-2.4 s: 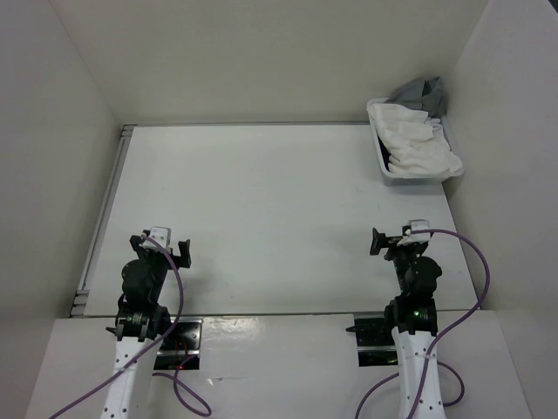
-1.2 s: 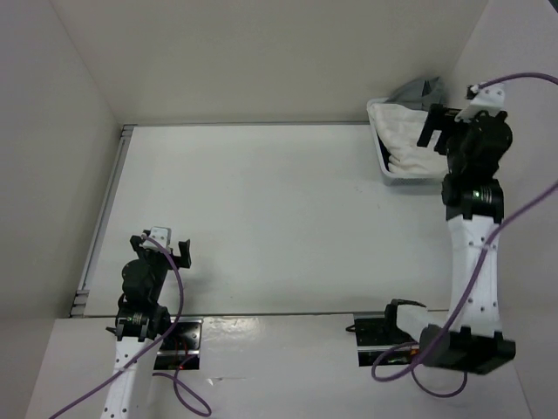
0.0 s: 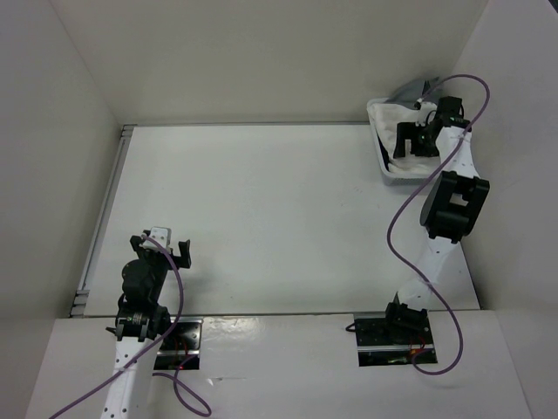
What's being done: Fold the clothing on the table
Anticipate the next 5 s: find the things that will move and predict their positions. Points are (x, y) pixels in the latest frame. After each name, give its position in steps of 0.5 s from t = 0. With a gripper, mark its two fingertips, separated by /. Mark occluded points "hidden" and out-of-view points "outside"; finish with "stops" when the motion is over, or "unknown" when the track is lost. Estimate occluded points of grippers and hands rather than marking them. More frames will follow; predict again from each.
white pleated skirt: (413, 141) (408, 122) (353, 155) (264, 264) (258, 263) (257, 263) (257, 263) (257, 263) (256, 262) (256, 261) (261, 228)
robot's left gripper: (158, 236)/(188, 239) (158, 236)/(188, 239) (158, 236)/(188, 240) (158, 236)/(188, 240) (158, 236)/(188, 240) (158, 236)/(188, 240) (137, 212)/(172, 216) (133, 178)/(166, 183) (111, 205)/(148, 205) (123, 205)/(156, 205) (124, 203)/(157, 203)
robot's right gripper: (394, 157)/(418, 156) (407, 135)/(407, 135) (341, 137)/(365, 106) (343, 186)/(368, 171) (364, 204)/(392, 192) (367, 208)/(393, 199) (353, 214)/(375, 202) (313, 234)/(324, 214) (290, 292)/(291, 274) (288, 281)/(293, 264) (287, 222)/(300, 203)

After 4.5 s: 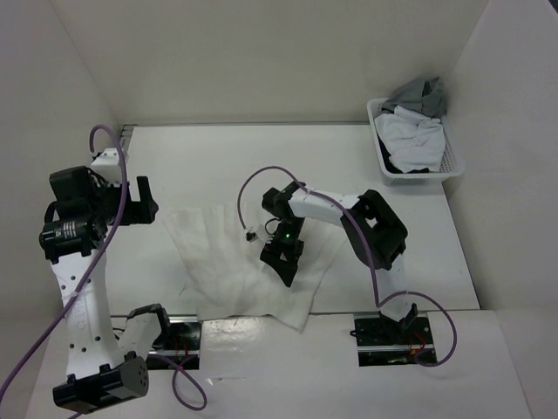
white pleated skirt: (255, 262) (261, 230) (272, 204) (285, 179) (289, 173) stops
robot's left gripper: (123, 206)/(157, 205) (124, 203)/(157, 203) (132, 203)/(162, 202) (169, 197)/(194, 201) (209, 197)/(231, 199) (234, 225)/(250, 220) (249, 227)/(256, 224) (253, 224)/(253, 224) (243, 217)/(243, 217) (246, 217)/(246, 217) (247, 218)/(247, 218)
robot's right gripper: (288, 285)/(293, 268) (288, 223)/(300, 204) (285, 197)/(304, 183) (299, 180)/(321, 172) (300, 154)/(324, 144) (362, 160)/(390, 157) (376, 159)/(405, 156) (373, 166)/(401, 163) (354, 206)/(374, 206) (334, 219)/(345, 222) (330, 214)/(339, 216)

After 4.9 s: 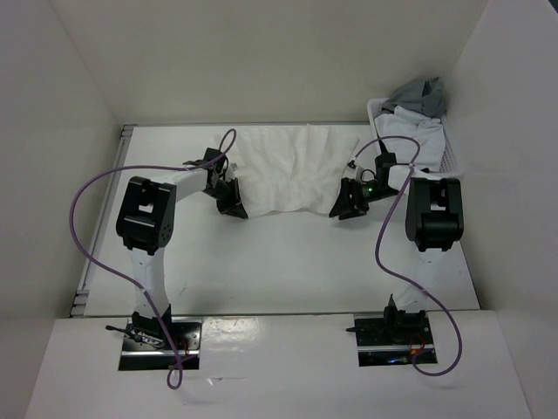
white pleated skirt: (289, 168) (288, 168) (287, 167) (286, 150) (281, 149) (292, 173) (381, 200) (371, 197) (363, 193) stops
robot's left gripper: (247, 218)/(247, 218) (247, 218)/(247, 218) (248, 218)/(248, 218) (236, 162)/(236, 162) (218, 113)/(218, 113) (185, 122)/(185, 122) (216, 140)/(227, 148) (265, 191)/(281, 207) (312, 203)/(332, 220) (314, 211)/(334, 223) (333, 216)/(352, 229)
robot's right gripper: (330, 215)/(339, 217) (328, 212)/(337, 214) (327, 217)/(327, 217) (334, 169)/(334, 169) (347, 132)/(347, 132) (369, 134)/(369, 134) (364, 133)/(364, 133) (361, 132)/(361, 132) (353, 136)/(353, 136) stops

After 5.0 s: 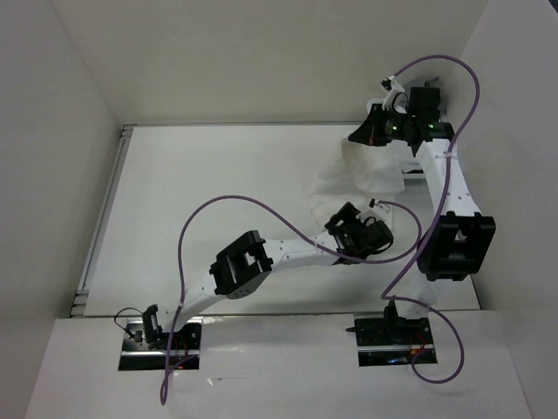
white pleated skirt: (359, 192) (358, 191) (350, 183) (333, 175) (336, 195) (342, 203) stops
robot's left gripper: (332, 216)/(350, 229) (340, 214)/(352, 228) (338, 212)/(338, 212) (294, 155)/(294, 155) (252, 191)/(254, 194) (276, 200)/(287, 214) (322, 221)/(330, 236) (342, 206)/(356, 222) (353, 207)/(373, 222) (339, 215)/(357, 230) (339, 217)/(355, 229)
robot's right gripper: (351, 137)/(351, 137) (351, 138)/(351, 138) (354, 140)/(354, 140) (371, 133)/(371, 133) (369, 140)/(369, 140) (368, 144)/(368, 144) (367, 149)/(367, 149) (368, 150)/(368, 150) (369, 150)/(369, 150) stops

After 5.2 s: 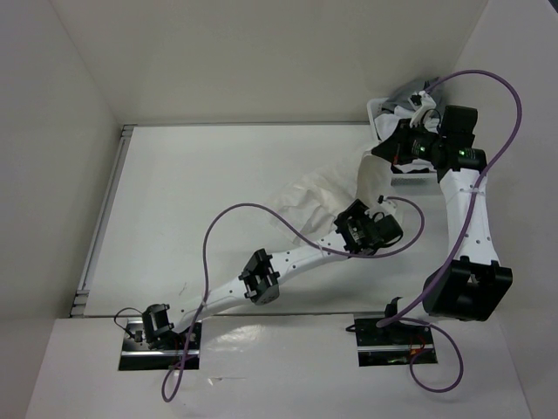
white pleated skirt: (342, 203) (342, 203) (342, 203) (343, 202) (352, 187) (365, 198) (372, 206) stops
robot's left gripper: (340, 215)/(356, 227) (346, 213)/(359, 223) (353, 215)/(354, 216) (351, 216)/(351, 217) (329, 164)/(330, 165) (278, 122)/(280, 123) (297, 196)/(313, 216) (323, 215)/(339, 234) (345, 219)/(363, 239) (353, 222)/(371, 243) (358, 221)/(374, 241)
robot's right gripper: (374, 150)/(374, 150) (374, 150)/(374, 150) (374, 150)/(374, 150) (374, 151)/(374, 151) (394, 139)/(394, 139) (398, 144)/(398, 144) (397, 146)/(397, 146) (396, 146)/(396, 146) (400, 148)/(400, 148) (400, 150)/(400, 150) (405, 150)/(405, 150)

